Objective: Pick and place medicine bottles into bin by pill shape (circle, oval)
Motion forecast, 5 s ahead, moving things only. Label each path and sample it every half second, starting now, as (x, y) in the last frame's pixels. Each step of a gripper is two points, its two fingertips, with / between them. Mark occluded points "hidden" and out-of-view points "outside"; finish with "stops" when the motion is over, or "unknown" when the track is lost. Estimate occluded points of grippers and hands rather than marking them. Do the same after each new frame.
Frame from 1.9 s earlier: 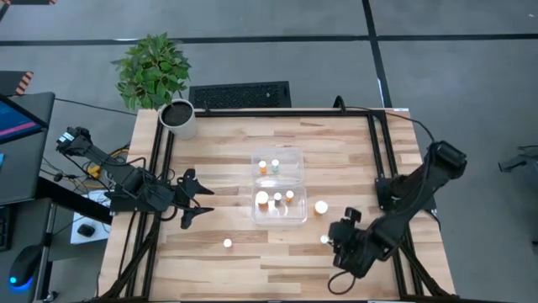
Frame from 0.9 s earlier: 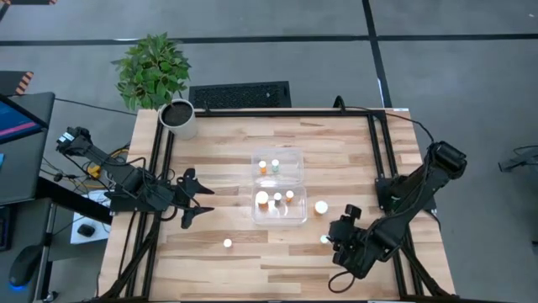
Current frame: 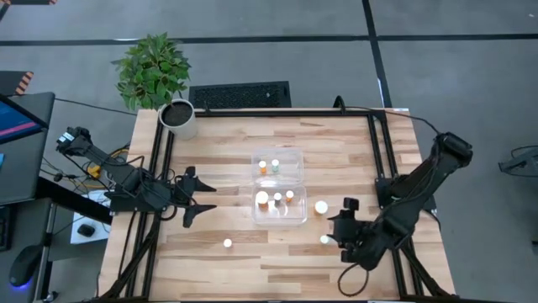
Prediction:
small yellow pill bottle: (324, 240) (324, 240) (324, 240) (324, 240) (324, 239) (323, 238) (320, 230) (306, 192) (294, 163) (289, 165) (287, 165)
robot's right gripper: (326, 234)/(327, 219) (326, 236)/(326, 222) (325, 243)/(325, 230) (322, 243)/(323, 230) (321, 246)/(322, 233) (322, 243)/(322, 234) (320, 241)/(321, 234) (312, 192)/(313, 185) (290, 164)/(291, 158) (285, 164)/(286, 158) (284, 166)/(285, 160)

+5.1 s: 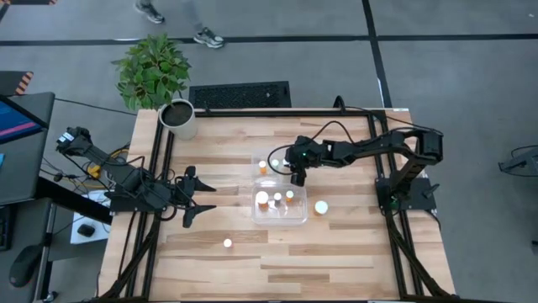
large orange pill bottle: (320, 209) (320, 209) (320, 209) (320, 209) (320, 209) (320, 209) (320, 209) (320, 208) (320, 206) (323, 203) (317, 198)
robot's right gripper: (284, 166)/(285, 160) (285, 166)/(286, 160) (286, 169)/(287, 159) (287, 164)/(289, 153) (325, 179)/(327, 168) (330, 209)/(332, 194) (323, 216)/(325, 197) (319, 213)/(321, 196) (319, 210)/(320, 199) (323, 208)/(324, 197) (322, 198)/(324, 185)

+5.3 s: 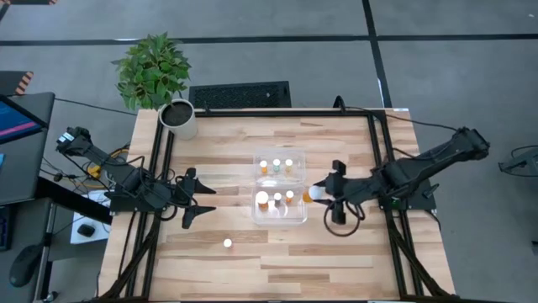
large orange pill bottle: (313, 194) (295, 205) (290, 207) stops
robot's right gripper: (314, 201)/(315, 187) (297, 212)/(297, 198) (290, 212)/(290, 199) stops

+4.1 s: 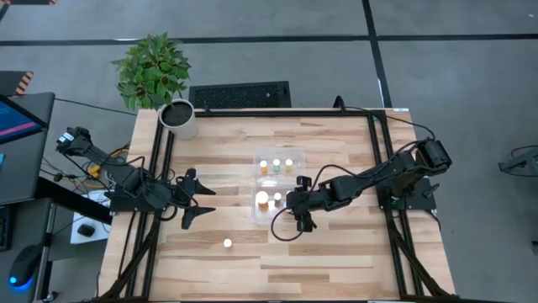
robot's right gripper: (289, 213)/(289, 200) (289, 213)/(289, 201) (290, 213)/(291, 201) (291, 216)/(291, 203) (291, 216)/(291, 203) (291, 217)/(291, 205) (292, 217)/(292, 205) (292, 219)/(292, 203) (291, 218)/(291, 201) (279, 217)/(276, 199) (251, 229)/(247, 210)

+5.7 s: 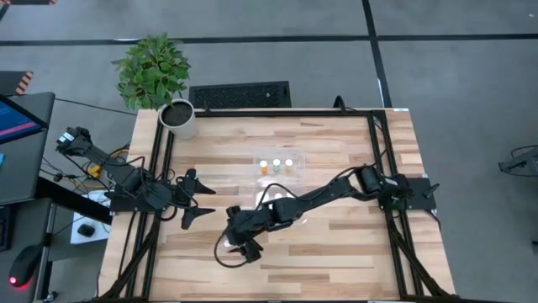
small pink pill bottle: (228, 244) (228, 244) (228, 244) (228, 244) (228, 244) (228, 244) (228, 244) (228, 244) (228, 244) (228, 245) (241, 236)
robot's right gripper: (228, 252)/(222, 235) (228, 254)/(221, 238) (229, 254)/(223, 237) (229, 254)/(223, 237) (230, 257)/(223, 240) (229, 252)/(223, 236) (228, 256)/(223, 240) (228, 254)/(222, 238) (228, 252)/(224, 240) (229, 248)/(226, 242) (242, 240)/(239, 234)

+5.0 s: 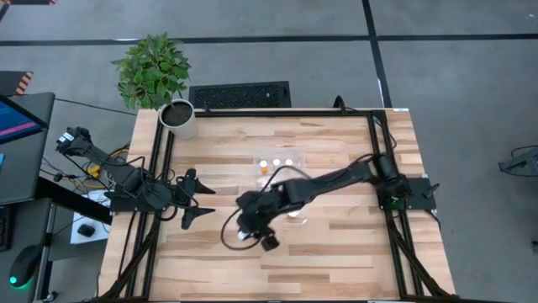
small pink pill bottle: (241, 236) (282, 183) (278, 180) (273, 178) stops
robot's left gripper: (216, 193)/(215, 210) (216, 193)/(215, 209) (216, 191)/(216, 207) (215, 191)/(216, 207) (215, 191)/(216, 207) (215, 191)/(216, 207) (215, 191)/(216, 207) (215, 191)/(216, 207) (215, 185)/(216, 201) (199, 169)/(199, 184) (198, 173)/(198, 186)
robot's right gripper: (242, 240)/(239, 234) (281, 190)/(280, 183) (276, 174)/(277, 168) (270, 180)/(270, 174) (269, 180)/(269, 174) (271, 179)/(272, 174) (271, 180)/(272, 173) (272, 182)/(274, 173) (282, 173)/(283, 163) (332, 166)/(332, 155) (342, 172)/(341, 163)

